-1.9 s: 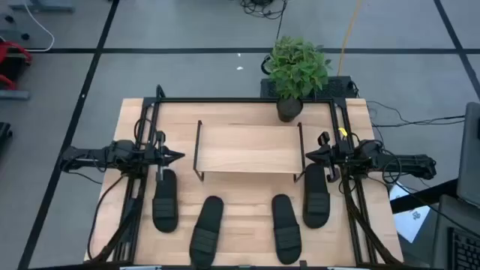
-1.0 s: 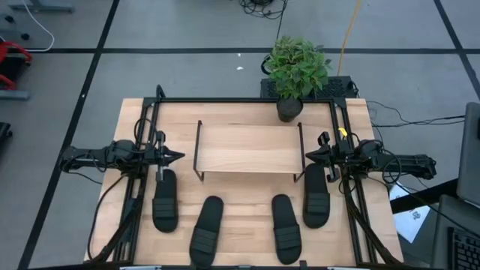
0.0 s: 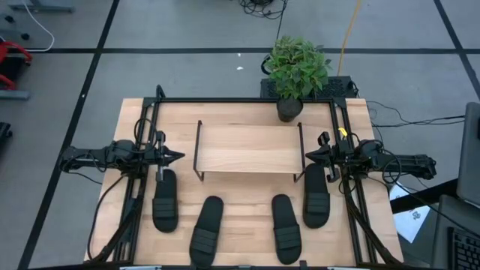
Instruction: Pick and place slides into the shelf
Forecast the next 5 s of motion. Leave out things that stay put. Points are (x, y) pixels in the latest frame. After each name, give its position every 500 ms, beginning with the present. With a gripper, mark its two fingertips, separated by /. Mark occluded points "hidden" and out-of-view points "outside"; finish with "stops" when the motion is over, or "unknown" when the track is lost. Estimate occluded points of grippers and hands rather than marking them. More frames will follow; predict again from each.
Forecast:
robot's right gripper: (306, 155)/(306, 155) (307, 155)/(307, 155) (307, 154)/(307, 154) (312, 151)/(312, 151) (314, 146)/(314, 138) (321, 143)/(323, 132) (326, 161)/(328, 152) (321, 188)/(322, 182) (319, 195)/(319, 189) (320, 197)/(320, 191) (319, 203)/(318, 198)

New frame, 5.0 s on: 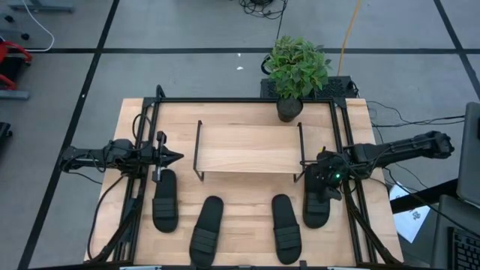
black slide sandal: (317, 196) (316, 195) (323, 187) (329, 172) (334, 160) (319, 163) (306, 161) (288, 151) (278, 149) stops
robot's right gripper: (319, 203)/(318, 198) (317, 202)/(317, 201) (325, 196)/(325, 196) (332, 183)/(332, 183) (338, 174)/(338, 174) (327, 181)/(326, 181) (310, 171)/(310, 171) (292, 157)/(292, 157) (280, 157)/(280, 157) (279, 150)/(279, 150) (278, 150)/(278, 150)

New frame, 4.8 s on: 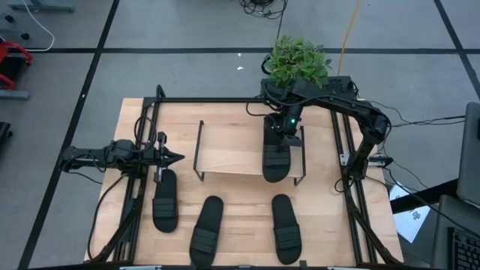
robot's right gripper: (278, 151)/(278, 151) (276, 148)/(276, 148) (276, 148)/(276, 148) (274, 144)/(274, 144) (277, 145)/(277, 145) (278, 147)/(278, 147) (277, 147)/(277, 143) (280, 139)/(279, 134) (283, 135)/(282, 129) (298, 118)/(298, 118) (301, 125)/(301, 125)

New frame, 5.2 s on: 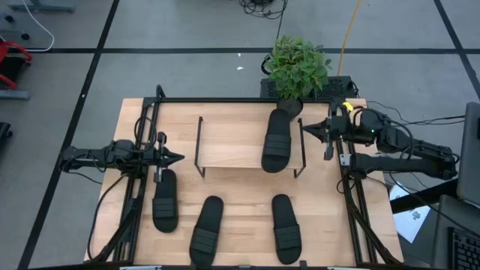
robot's left gripper: (185, 157)/(185, 157) (185, 157)/(185, 157) (185, 160)/(185, 160) (179, 157)/(179, 157) (165, 145)/(165, 145) (164, 155)/(164, 155) (160, 167)/(160, 167) (164, 183)/(164, 183) (168, 187)/(169, 192) (165, 185)/(166, 197) (166, 197)/(166, 208)
robot's right gripper: (304, 127)/(304, 127) (304, 145)/(304, 145) (303, 151)/(303, 151) (304, 157)/(304, 157) (305, 156)/(305, 156) (304, 156)/(304, 156) (304, 156)/(304, 156) (304, 156)/(304, 156) (305, 161)/(305, 161) stops

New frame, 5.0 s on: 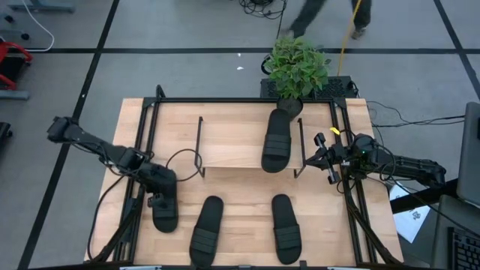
black slide sandal: (165, 201) (165, 201) (167, 193) (168, 176) (166, 149) (172, 143) (192, 145) (196, 140) (208, 129) (218, 128) (224, 134)
robot's left gripper: (166, 197)/(166, 208) (168, 204)/(167, 212) (170, 210)/(170, 210) (167, 185)/(167, 186) (172, 163)/(172, 163) (161, 147)/(161, 147) (192, 160)/(192, 160) (194, 148)/(194, 148) (204, 141)/(204, 141) (218, 137)/(218, 137) (226, 140)/(226, 140)

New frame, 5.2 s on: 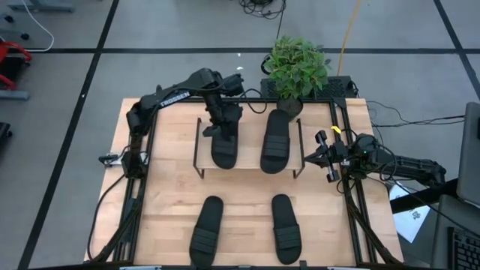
robot's left gripper: (227, 141)/(227, 141) (229, 137)/(229, 137) (228, 139)/(228, 139) (228, 144)/(228, 144) (230, 143)/(230, 143) (231, 139)/(229, 144) (226, 121)/(222, 132) (200, 129)/(200, 130) (208, 137)/(208, 137) (202, 156)/(202, 156) (196, 156)/(196, 156)

